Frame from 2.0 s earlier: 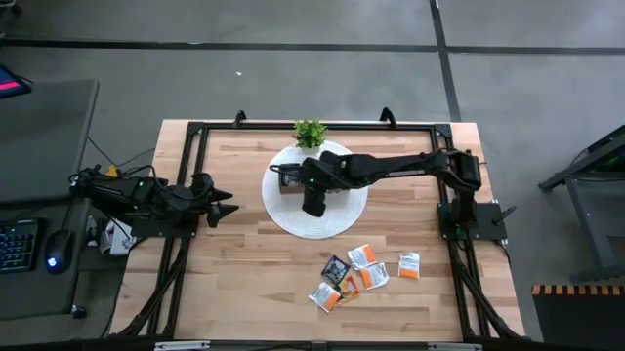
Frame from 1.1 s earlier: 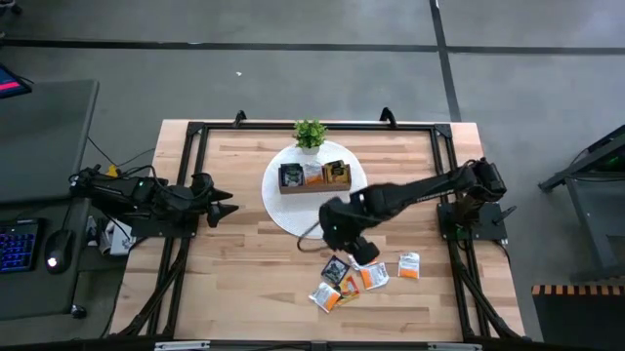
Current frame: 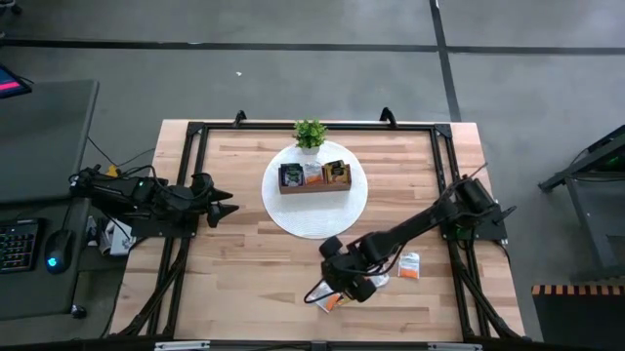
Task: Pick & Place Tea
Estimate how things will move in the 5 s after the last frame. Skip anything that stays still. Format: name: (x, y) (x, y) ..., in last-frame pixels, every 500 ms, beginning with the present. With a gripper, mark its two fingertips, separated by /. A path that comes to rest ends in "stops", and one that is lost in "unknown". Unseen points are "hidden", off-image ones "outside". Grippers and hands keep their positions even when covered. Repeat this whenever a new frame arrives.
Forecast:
black tea packet: hidden hidden hidden hidden hidden hidden hidden (302, 237) (292, 216) (288, 204) (289, 203)
robot's right gripper: (341, 284)/(330, 271) (344, 281)/(332, 269) (345, 274)/(333, 262) (345, 271)/(331, 260) (347, 275)/(335, 266) (340, 271)/(337, 267) (322, 256)/(322, 255) (305, 238)/(306, 237) (287, 215)/(288, 215) (289, 205)/(290, 204) (291, 204)/(292, 203)

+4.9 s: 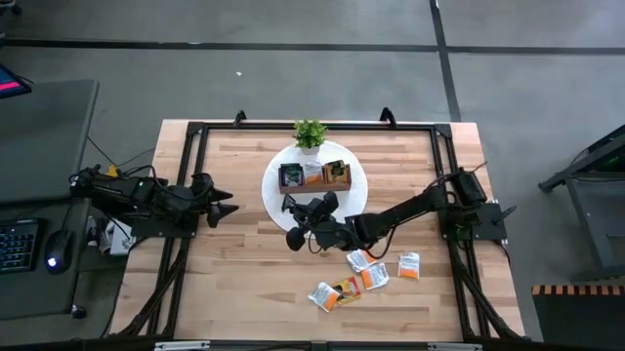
black tea packet: (288, 204) (290, 200) (289, 197) (286, 192) (282, 179) stops
robot's left gripper: (233, 196)/(239, 207) (241, 191)/(242, 205) (240, 180)/(240, 196) (242, 181)/(242, 197) (254, 178)/(257, 197) (267, 169)/(275, 188) (274, 170)/(282, 185) (275, 174)/(281, 184) (278, 180)/(278, 180) stops
robot's right gripper: (290, 205)/(291, 204) (293, 200)/(293, 200) (291, 199)/(292, 198) (286, 192)/(286, 192) (285, 178)/(286, 178) (285, 181)/(285, 181) (284, 183)/(284, 182) (283, 183)/(284, 182) (284, 182)/(284, 182) (282, 184)/(287, 179) (281, 189)/(290, 176)

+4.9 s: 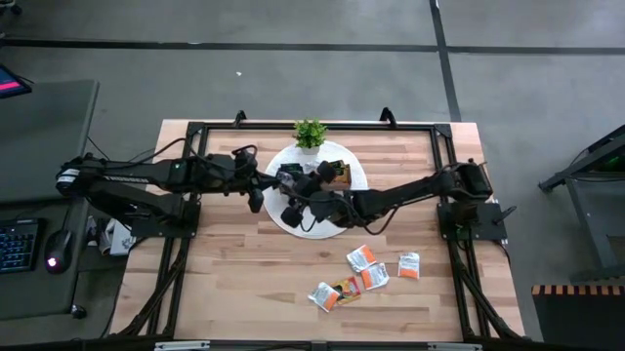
robot's left gripper: (279, 179)/(279, 179) (279, 178)/(279, 178) (276, 182)/(276, 182) (273, 182)/(273, 182) (279, 181)/(279, 181) (287, 171)/(287, 171) (286, 173)/(286, 173) (285, 179)/(285, 179) (286, 177)/(286, 177) (286, 165)/(284, 174) (295, 143)/(295, 156)
robot's right gripper: (282, 185)/(290, 175) (277, 211)/(284, 194) (298, 203)/(305, 184) (343, 188)/(350, 171) (362, 190)/(366, 175) stops

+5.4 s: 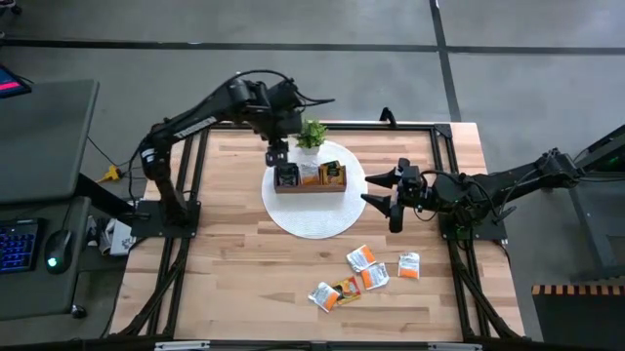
robot's left gripper: (287, 139)/(288, 152) (271, 144)/(274, 159) (254, 166)/(259, 182) (257, 217)/(261, 231) (259, 235)/(260, 247) (253, 236)/(253, 242) (252, 230)/(252, 236) (251, 231)/(252, 237) (250, 240)/(249, 247) stops
robot's right gripper: (361, 195)/(364, 180) (361, 200)/(363, 183) (361, 207)/(362, 190) (365, 223)/(364, 208) (356, 238)/(356, 224) (346, 270)/(347, 257) (336, 293)/(335, 278) (324, 288)/(321, 271) (325, 284)/(319, 268) (328, 289)/(319, 274) (330, 291)/(321, 276)

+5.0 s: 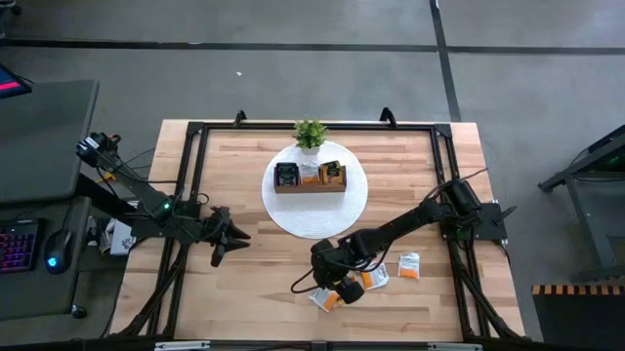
white and orange tea packet: (325, 296) (325, 296) (325, 296) (325, 296) (325, 296) (325, 296) (323, 295) (312, 282) (306, 275) (308, 248) (310, 221)
robot's left gripper: (250, 239)/(250, 246) (251, 234)/(250, 242) (251, 222)/(251, 230) stops
robot's right gripper: (330, 291)/(321, 276) (329, 290)/(319, 276) (326, 291)/(317, 277) (326, 292)/(316, 278) (326, 293)/(316, 279) (328, 293)/(319, 279) (325, 290)/(318, 280) (310, 274)/(309, 273) (304, 263)/(304, 263) (301, 219)/(301, 219) (313, 194)/(313, 194)

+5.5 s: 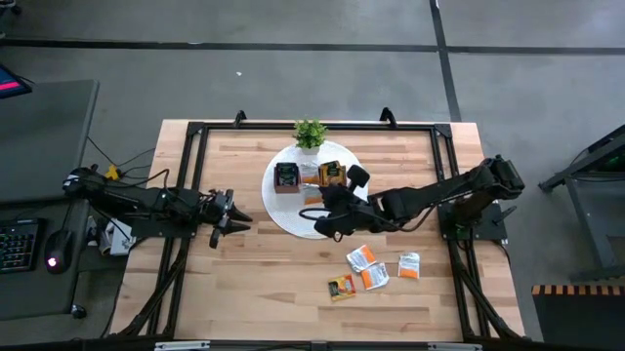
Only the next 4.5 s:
white and orange tea packet: (311, 194) (311, 171) (310, 174) (314, 172) (311, 173) stops
robot's right gripper: (320, 187)/(320, 187) (322, 164)/(322, 164) (316, 163)/(316, 163) (323, 162)/(323, 162) (315, 165)/(315, 165) (315, 167)/(315, 167) (313, 170)/(313, 169) (312, 172)/(315, 167) (311, 170)/(317, 161) (329, 183)/(334, 171)

